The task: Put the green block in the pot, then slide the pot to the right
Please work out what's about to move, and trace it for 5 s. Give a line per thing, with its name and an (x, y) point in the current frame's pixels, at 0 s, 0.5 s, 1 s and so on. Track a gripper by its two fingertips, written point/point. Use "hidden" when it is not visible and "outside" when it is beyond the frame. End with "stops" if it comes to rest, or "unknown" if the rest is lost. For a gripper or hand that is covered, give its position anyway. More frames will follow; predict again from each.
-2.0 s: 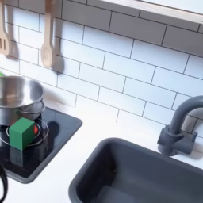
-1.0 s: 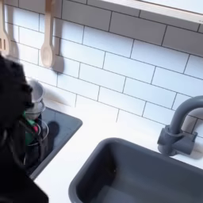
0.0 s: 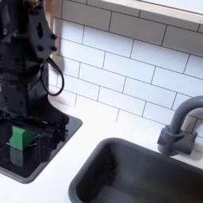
black robot gripper: (5, 143)/(44, 161) (1, 120)/(37, 136) (1, 106)/(33, 121) (2, 106)/(35, 119) (4, 108)/(37, 121) (4, 113)/(37, 126) (5, 121)/(36, 133) (5, 128)/(36, 140) (6, 135)/(36, 146) (9, 137)/(36, 147) (12, 139)/(36, 148)

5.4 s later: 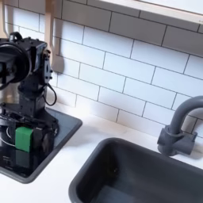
green block: (26, 137) (29, 135) (30, 120) (26, 98) (21, 76) (19, 71) (11, 81) (8, 86) (5, 91) (3, 95) (3, 99)
black robot gripper: (14, 140)/(36, 148) (17, 141)/(40, 152) (18, 126)/(43, 136) (14, 103)/(38, 112) (10, 81)/(33, 88) (8, 74)/(29, 81) (1, 84)/(22, 91) (0, 85)/(19, 92) (0, 85)/(17, 93) (0, 87)/(17, 95) (0, 89)/(19, 98)

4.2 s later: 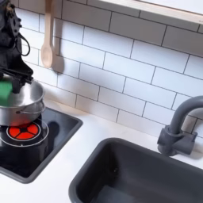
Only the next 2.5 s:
green block: (3, 93) (3, 97) (3, 101) (4, 101) (7, 105) (13, 111)
silver metal pot: (14, 101) (14, 101) (14, 101) (15, 101) (19, 105) (25, 112)
black robot gripper: (0, 86)/(16, 93) (0, 88)/(18, 96) (0, 89)/(19, 99) (0, 94)/(22, 104) (3, 102)/(29, 113) (10, 110)/(36, 120)

